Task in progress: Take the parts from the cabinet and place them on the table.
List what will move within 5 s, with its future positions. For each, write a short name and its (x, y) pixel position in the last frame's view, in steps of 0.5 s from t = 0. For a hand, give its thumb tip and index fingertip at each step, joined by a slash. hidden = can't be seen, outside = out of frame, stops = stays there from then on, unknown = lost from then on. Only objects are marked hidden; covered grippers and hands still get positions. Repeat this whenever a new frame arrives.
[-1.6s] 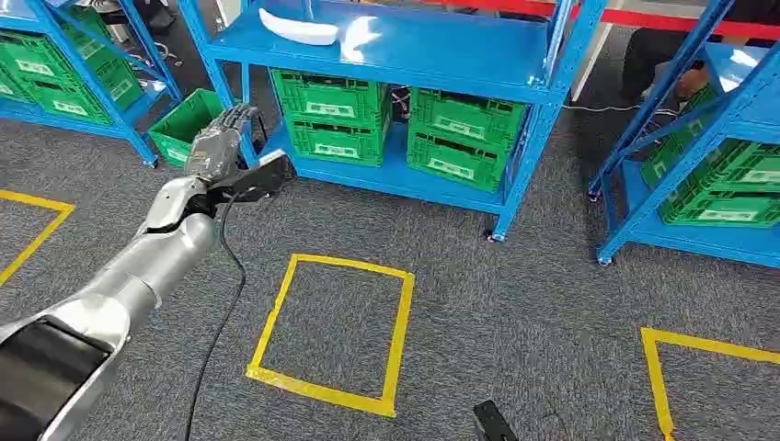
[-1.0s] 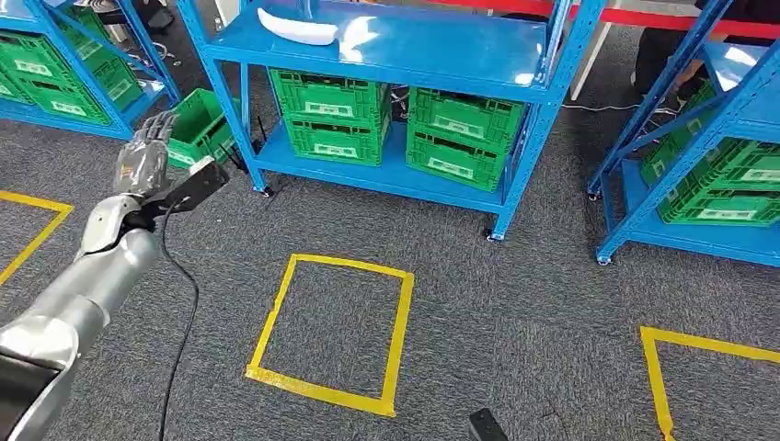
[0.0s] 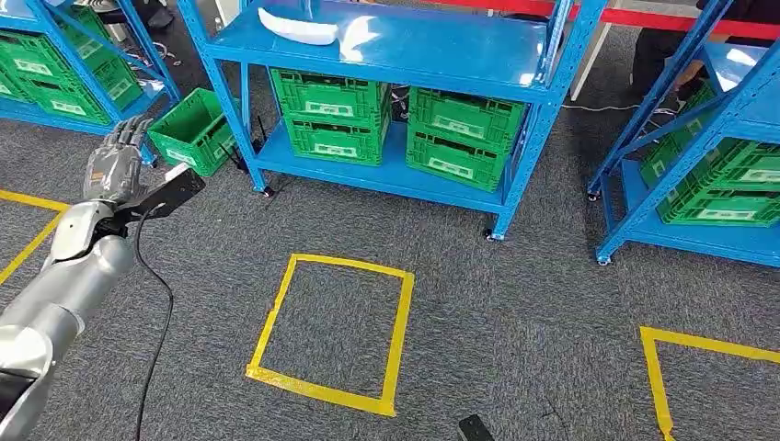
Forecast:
white plastic part: (297, 29) (282, 31) (267, 33) (250, 37) (246, 49) (237, 60) (235, 69) (234, 78) (232, 87) stops
left robot hand: (143, 152)/(152, 118) (145, 150)/(154, 116) (147, 147)/(156, 113) (141, 145)/(149, 112) (145, 153)/(153, 120) (146, 155)/(153, 123) (155, 152)/(163, 120) (168, 146)/(176, 112) (181, 139)/(189, 105) (165, 150)/(168, 117) (141, 165)/(139, 134)

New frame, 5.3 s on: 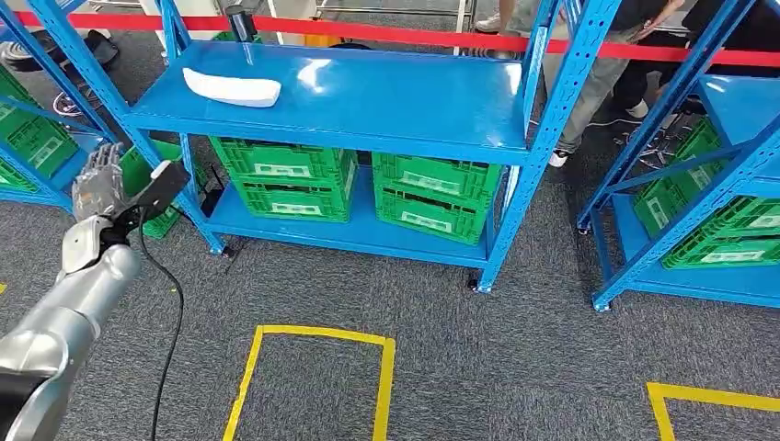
white plastic part: (232, 89) (232, 89) (232, 89) (235, 97) (206, 104) (187, 114) (183, 127) (193, 132) (184, 144) (197, 145) (186, 158)
left robot hand: (127, 174)/(122, 144) (129, 181)/(123, 153) (151, 182)/(146, 151) (165, 176)/(161, 143) (152, 183)/(145, 151) (145, 189)/(137, 157) (149, 191)/(141, 158) (136, 192)/(126, 160) (127, 196)/(115, 163) (122, 188)/(108, 154) (133, 181)/(122, 147)

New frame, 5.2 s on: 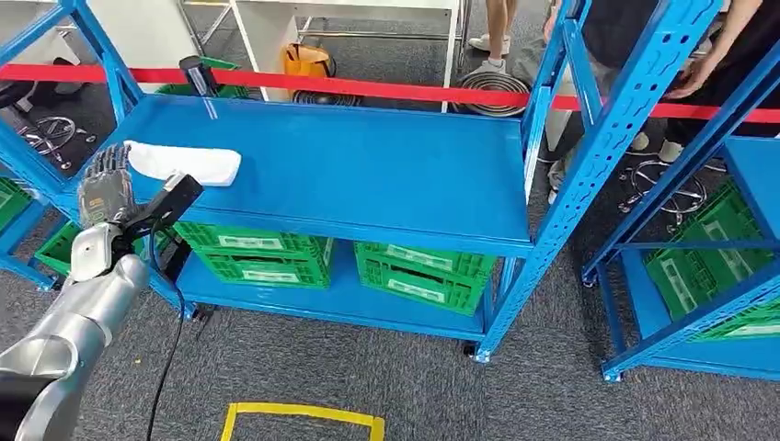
white plastic part: (182, 163) (191, 167) (169, 180) (177, 185) (160, 195) (156, 200) (155, 203) (169, 201) stops
left robot hand: (138, 178)/(128, 145) (156, 166)/(151, 130) (163, 168)/(162, 134) (168, 163)/(166, 129) (155, 173)/(146, 139) (154, 182)/(145, 149) (162, 190)/(156, 157) (167, 194)/(161, 159) (172, 199)/(167, 163) (186, 207)/(168, 159) (184, 214)/(153, 159)

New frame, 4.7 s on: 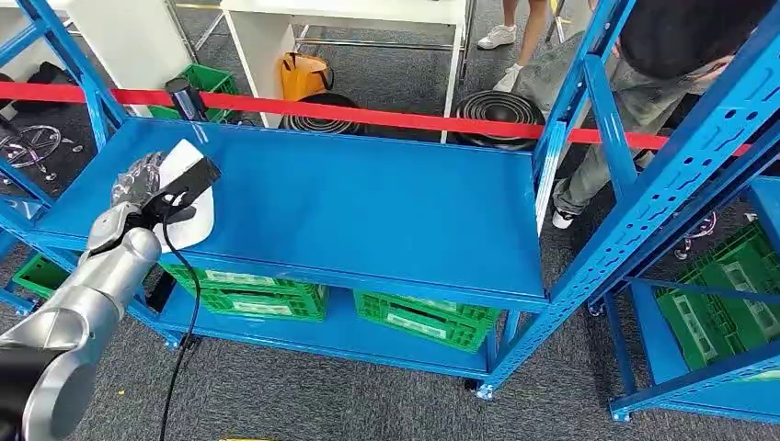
white plastic part: (174, 200) (174, 201) (174, 203) (174, 203) (174, 203) (170, 208) (162, 217) (163, 222) (169, 223) (179, 222) (198, 212)
left robot hand: (194, 211)/(166, 155) (178, 217)/(145, 161) (162, 223)/(124, 168) (159, 231)/(120, 178) (171, 238)/(135, 187) (178, 238)/(141, 194) (185, 241)/(148, 209) (181, 244)/(147, 220) (176, 243)/(152, 220) (175, 238)/(160, 217) (193, 211)/(142, 165)

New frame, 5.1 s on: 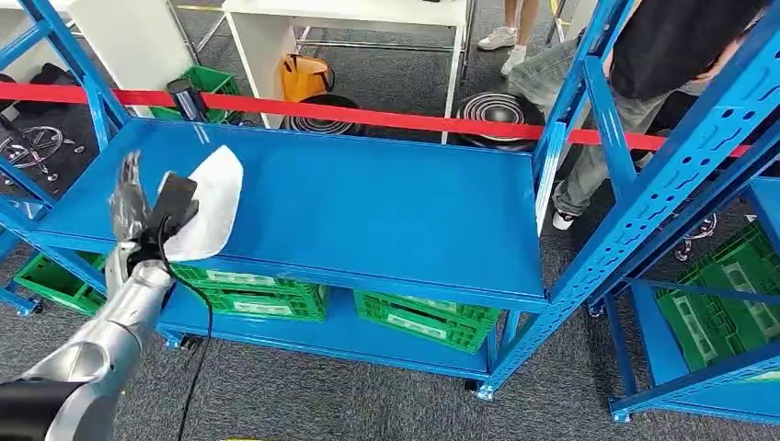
left robot hand: (196, 205)/(136, 152) (178, 164)/(123, 93) (180, 170)/(124, 109) (182, 180)/(127, 128) (185, 206)/(139, 153) (189, 231)/(148, 178) (190, 243)/(155, 191) (186, 246)/(150, 193) (164, 224)/(117, 167) (142, 221)/(75, 199) (143, 225)/(71, 228)

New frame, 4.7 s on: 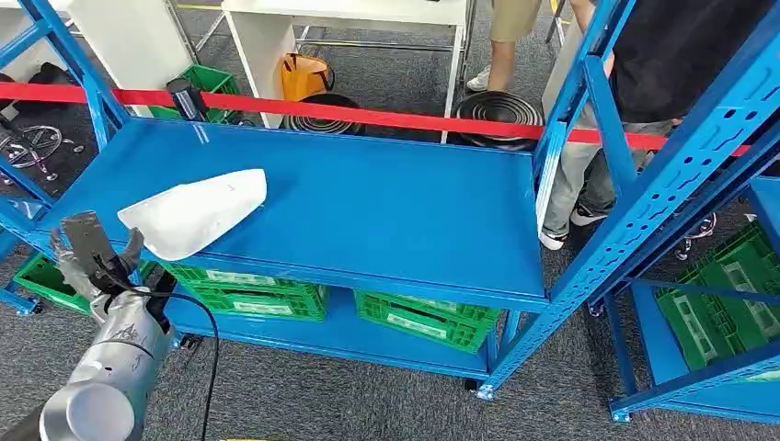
white plastic part: (199, 214) (201, 212) (204, 210) (207, 207) (210, 206) (213, 204) (217, 203) (219, 199) (209, 187) (200, 180) (193, 188)
left robot hand: (135, 230)/(58, 231) (148, 222)/(80, 225) (161, 213)/(102, 219) (174, 205)/(123, 213) (181, 210)/(129, 215) (188, 216)/(134, 217) (184, 223)/(139, 224) (167, 231)/(143, 237) (166, 231)/(143, 239) (168, 230)/(142, 238) (186, 222)/(142, 226)
human hand: outside outside outside outside outside outside outside (85, 139)/(105, 145) (132, 153)/(151, 157) (169, 166)/(187, 170) (165, 174)/(186, 183)

